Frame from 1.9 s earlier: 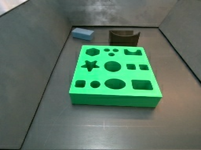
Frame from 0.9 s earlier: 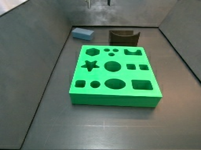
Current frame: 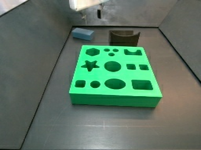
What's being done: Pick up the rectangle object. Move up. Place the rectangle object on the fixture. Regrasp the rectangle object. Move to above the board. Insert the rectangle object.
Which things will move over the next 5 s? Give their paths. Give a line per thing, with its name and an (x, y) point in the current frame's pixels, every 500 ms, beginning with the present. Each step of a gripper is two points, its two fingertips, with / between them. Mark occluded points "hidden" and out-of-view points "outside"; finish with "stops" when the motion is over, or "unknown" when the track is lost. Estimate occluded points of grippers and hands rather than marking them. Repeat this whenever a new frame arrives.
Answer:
blue rectangular block: (83, 34) (83, 34) (83, 34) (83, 34) (85, 34) (85, 34) (85, 31) (85, 23) (85, 14) (90, 9) (94, 3)
gripper: (100, 19)/(87, 24) (95, 26)/(85, 32) (93, 31)/(84, 38) (91, 34)/(82, 40) (90, 36)/(86, 39) (90, 35)/(86, 38) (90, 33)/(86, 36) (90, 25)/(85, 28) (90, 14)/(85, 17) (89, 1)/(84, 4) outside/(89, 1)

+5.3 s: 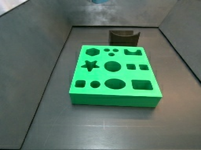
blue rectangular block: (97, 0) (106, 0) (116, 0) (124, 0) (126, 1) (127, 8) (125, 23) (125, 29) (124, 32) stops
gripper: outside/(95, 1) (112, 0)/(102, 1) (120, 3)/(111, 3) (129, 4)/(119, 5) (133, 4)/(124, 5) (132, 10)/(122, 11) (130, 27)/(122, 27) (130, 36)/(121, 36) (135, 36)/(117, 36) (138, 24)/(119, 24) (142, 10)/(120, 9)

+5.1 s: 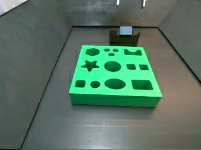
gripper: (143, 8)/(120, 7) (145, 1)/outside (143, 2)/outside (142, 1)/outside outside outside outside (135, 14)/(115, 14) (133, 27)/(114, 27) (133, 34)/(115, 34) (128, 33)/(120, 33)

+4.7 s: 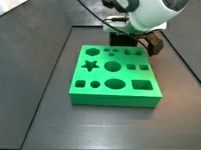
blue rectangular block: (124, 32) (127, 28) (137, 13) (145, 0) hidden hidden hidden hidden hidden hidden (114, 7)
gripper: (133, 34)/(115, 34) (131, 29)/(123, 29) (142, 14)/(133, 14) outside outside outside outside outside outside outside outside

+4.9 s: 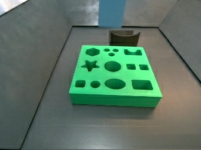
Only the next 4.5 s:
blue rectangular block: (112, 4) (122, 22) (131, 33) (140, 44) (149, 57) (153, 65) (152, 68) (151, 68) (149, 69) (148, 71)
gripper: outside (132, 17)/(115, 17) (142, 29)/(124, 28) (149, 40)/(133, 40) (157, 54)/(141, 54) (163, 62)/(148, 62) (160, 64)/(145, 65) (159, 65)/(144, 65) (159, 65)/(143, 65) (154, 69)/(139, 68)

